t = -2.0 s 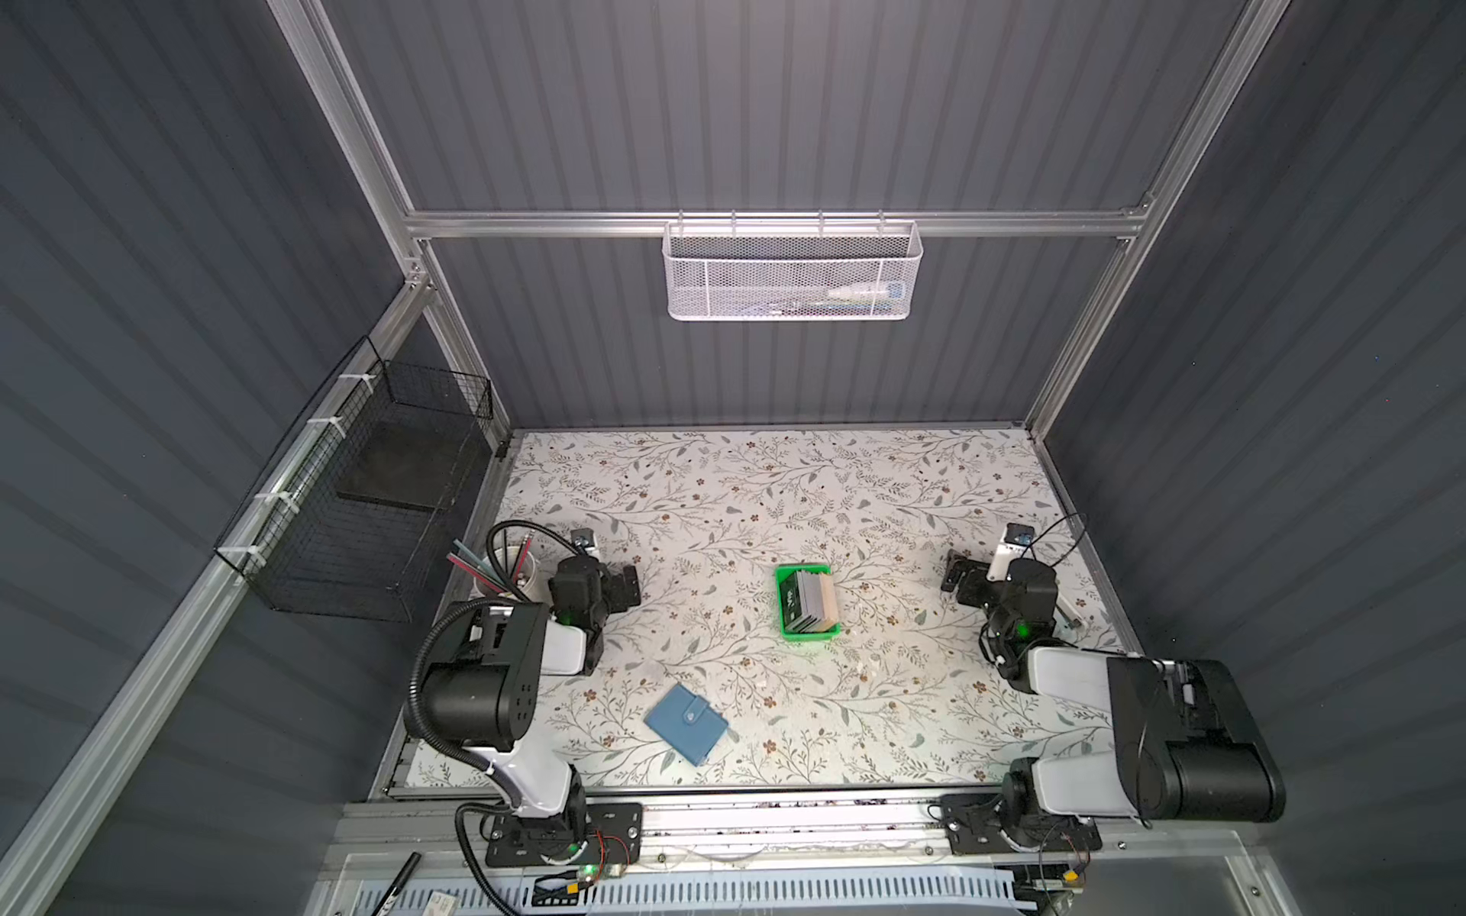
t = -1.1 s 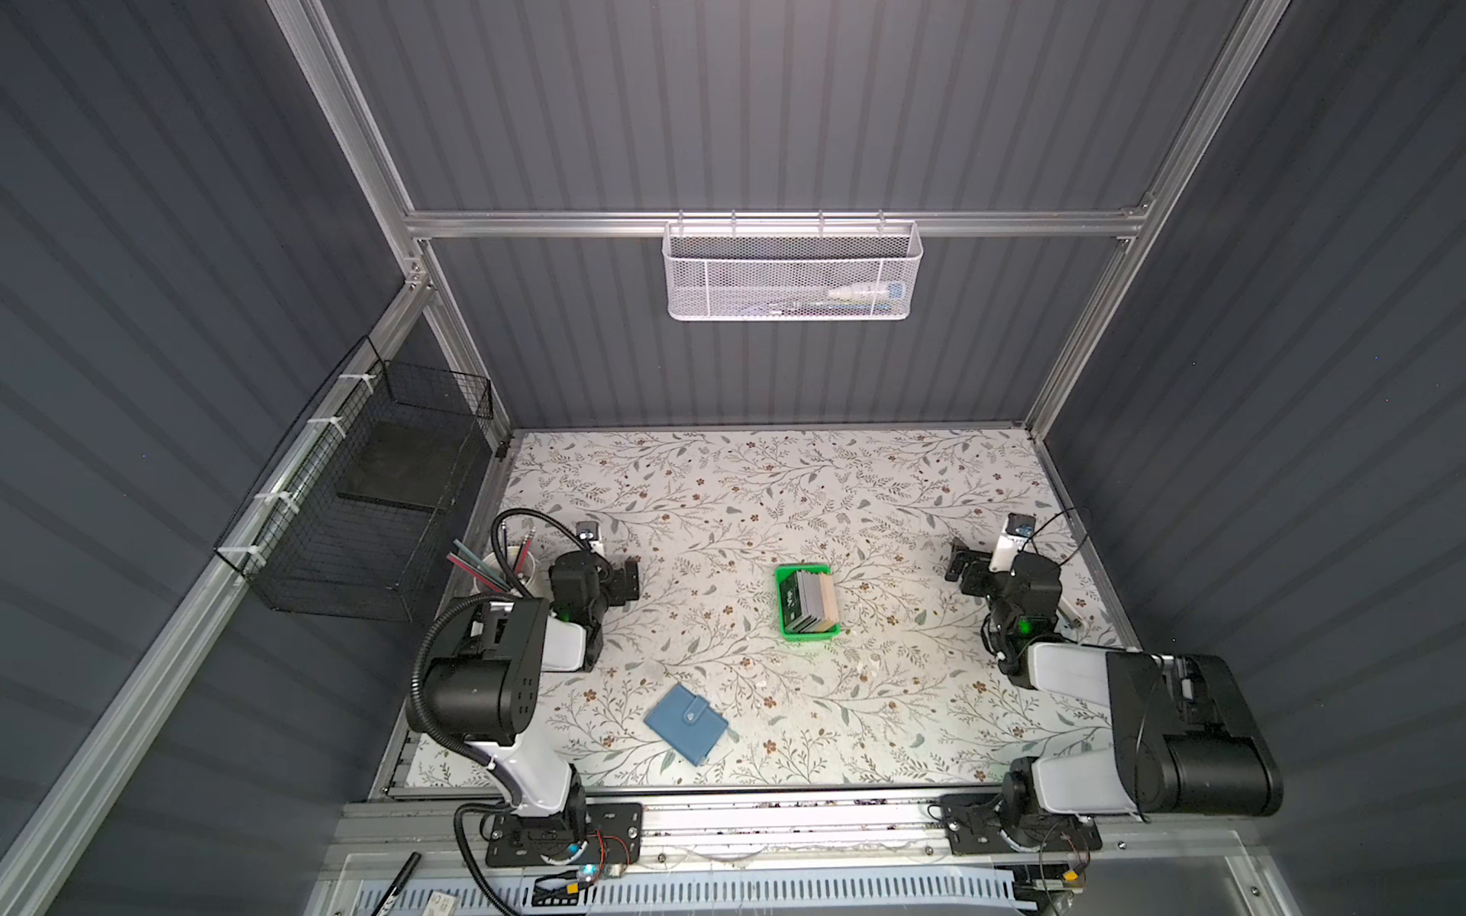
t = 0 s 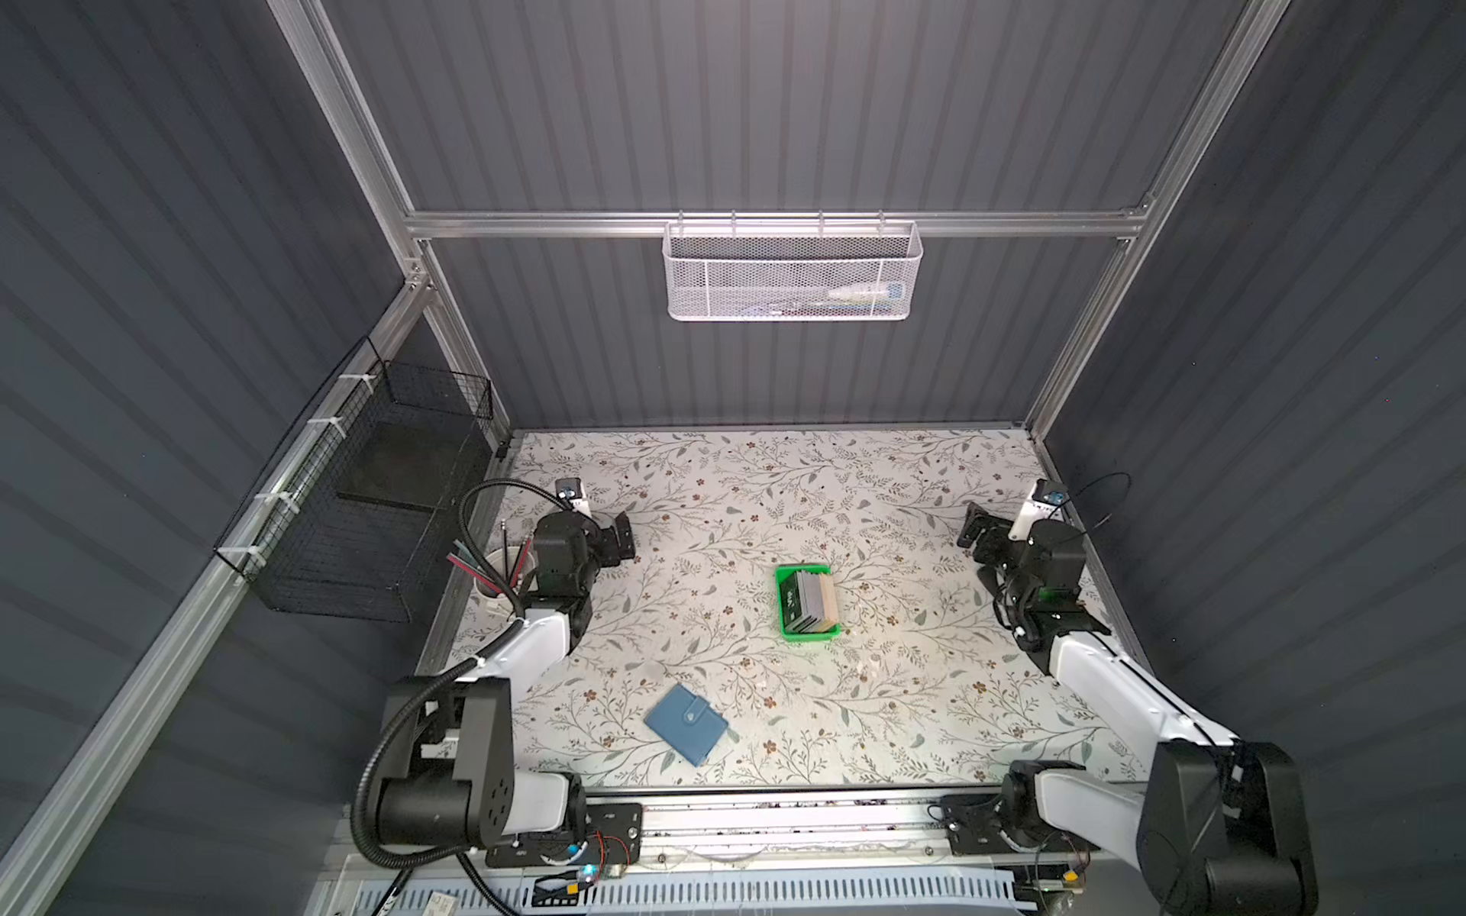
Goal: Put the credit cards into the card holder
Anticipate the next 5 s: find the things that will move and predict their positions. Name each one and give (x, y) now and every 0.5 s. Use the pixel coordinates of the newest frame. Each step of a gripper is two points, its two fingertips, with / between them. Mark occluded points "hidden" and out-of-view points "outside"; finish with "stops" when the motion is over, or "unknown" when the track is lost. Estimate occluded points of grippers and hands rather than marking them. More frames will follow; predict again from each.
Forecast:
left gripper: (634, 552)/(625, 515) (663, 567)/(662, 529) (674, 600)/(678, 572) (670, 596)/(675, 569) (667, 597)/(673, 571) (681, 642)/(688, 618) (711, 706)/(709, 669) (718, 732)/(718, 694) (731, 739)/(728, 698) (742, 735)/(737, 697) (750, 731)/(744, 694)
right gripper: (960, 543)/(969, 504) (935, 543)/(935, 506) (925, 565)/(909, 521) (905, 585)/(877, 537) (876, 612)/(841, 564) (852, 631)/(818, 585) stops

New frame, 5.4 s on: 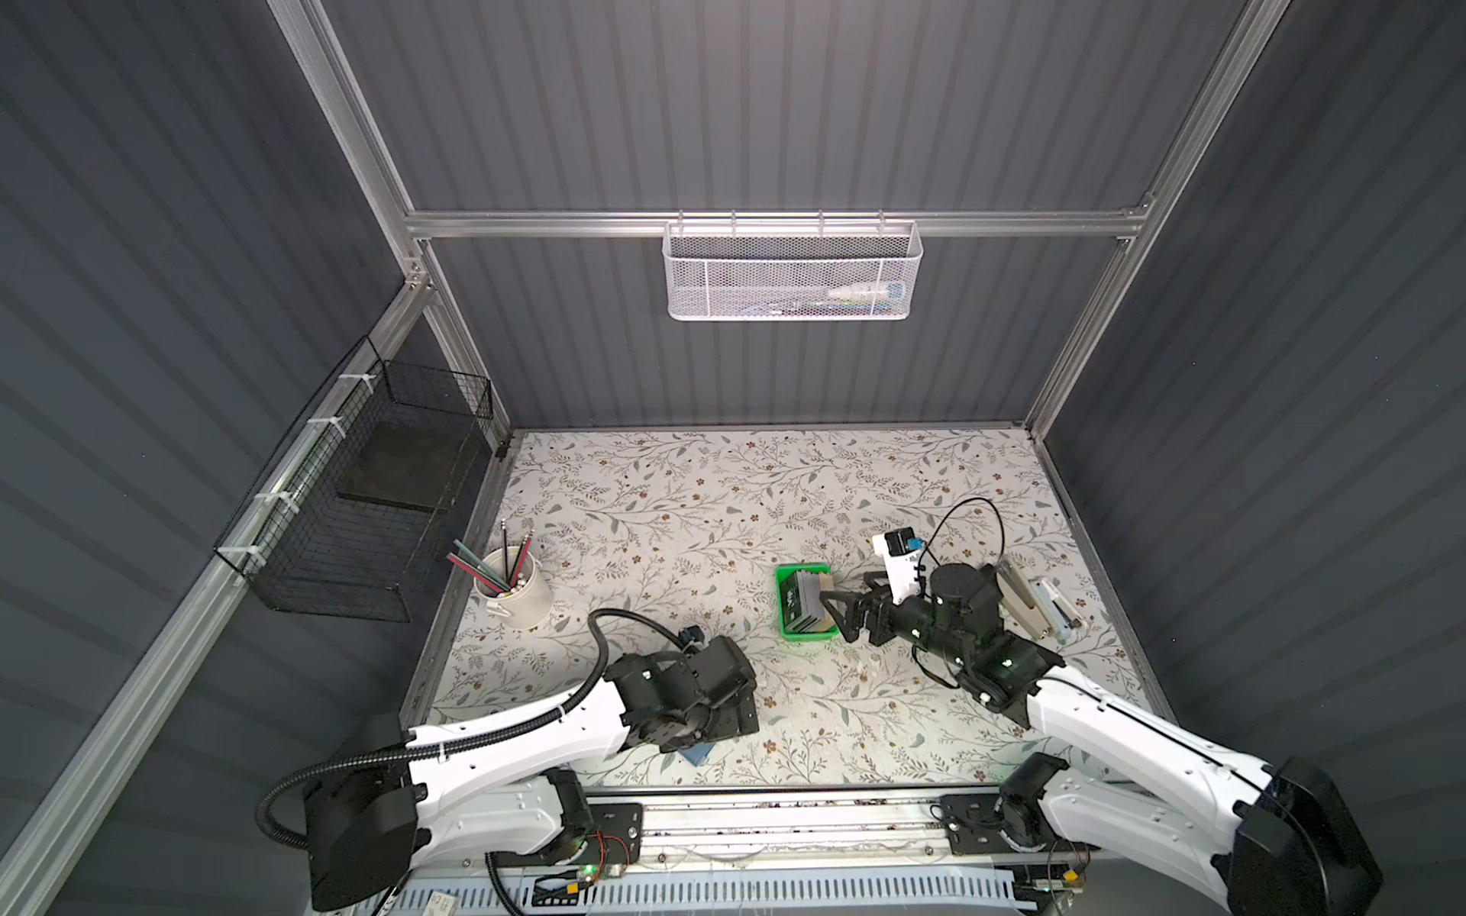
blue card holder: (685, 724) (685, 724) hidden hidden hidden hidden hidden (715, 669) stops
left gripper: (756, 728)/(749, 692) (735, 740)/(731, 703) (742, 740)/(738, 703) (746, 735)/(741, 698) (750, 730)/(745, 693) (744, 719)/(738, 683) (738, 700)/(731, 665) (740, 678)/(731, 643) (739, 659)/(728, 625) (740, 643)/(730, 610) (750, 647)/(742, 613)

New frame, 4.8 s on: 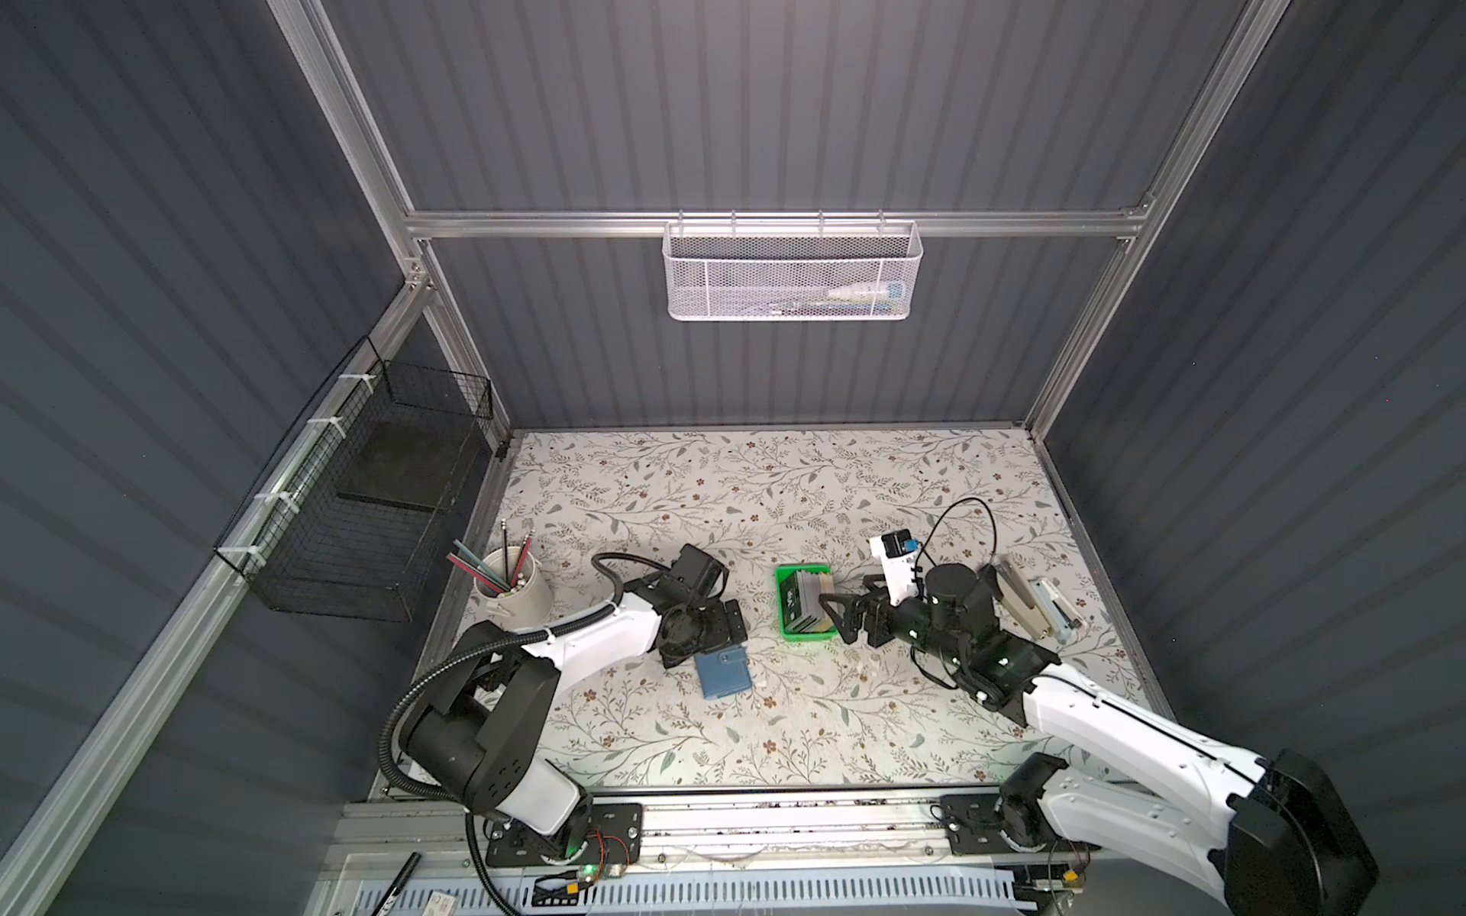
blue card holder: (722, 662) (737, 668) (752, 674) (756, 676) (760, 681) (767, 694) stops
left gripper: (744, 637)/(735, 605) (760, 661)/(754, 627) (778, 679)/(774, 644) (792, 687)/(787, 652) (799, 698)/(794, 663) (805, 719)/(802, 684) (804, 708)/(802, 671) (786, 647)/(784, 607) (780, 618)/(778, 580) (782, 610)/(780, 578) (783, 606)/(781, 577)
right gripper: (847, 641)/(820, 598) (847, 641)/(820, 598) (847, 642)/(820, 598) (849, 643)/(821, 598) (850, 643)/(822, 598) (851, 643)/(823, 597) (854, 637)/(830, 592) (857, 625)/(842, 585) (849, 617)/(838, 584) (833, 611)/(822, 589) (821, 609)/(809, 591)

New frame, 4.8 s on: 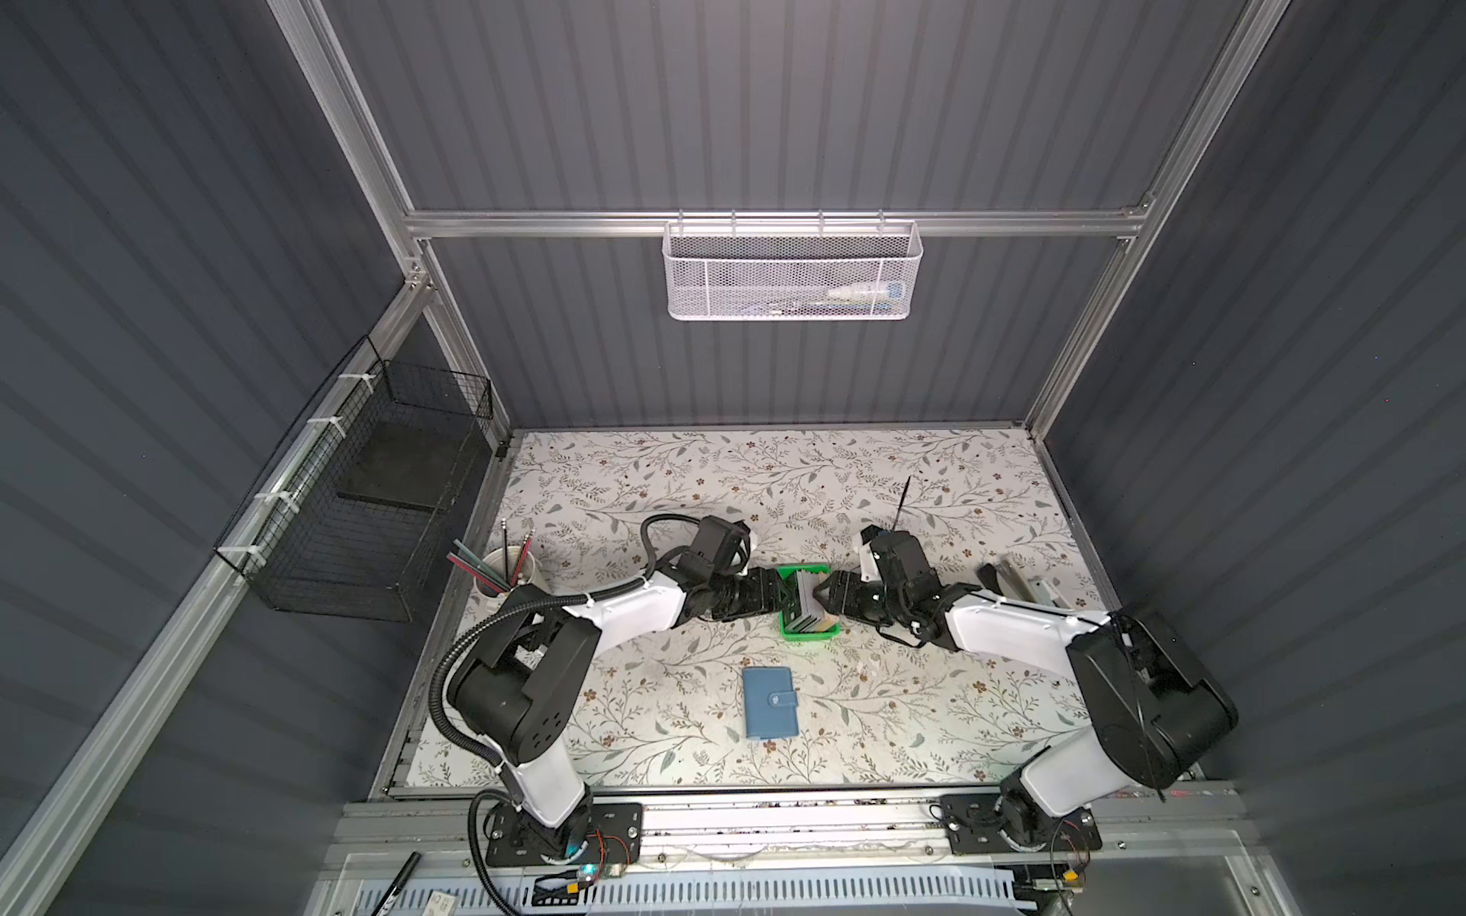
left gripper: (783, 607)/(781, 577) (783, 605)/(781, 577) (777, 611)/(774, 584) (768, 641)/(766, 618) (759, 671)/(758, 653) (754, 691)/(754, 676) (755, 696)/(755, 683) (756, 701)/(756, 689) (763, 702)/(763, 691) stops
right gripper: (825, 609)/(813, 591) (816, 609)/(802, 591) (802, 609)/(788, 589) (807, 636)/(792, 612) (812, 662)/(797, 636) (813, 683)/(798, 656) (806, 695)/(794, 670) (799, 708)/(790, 685) stops

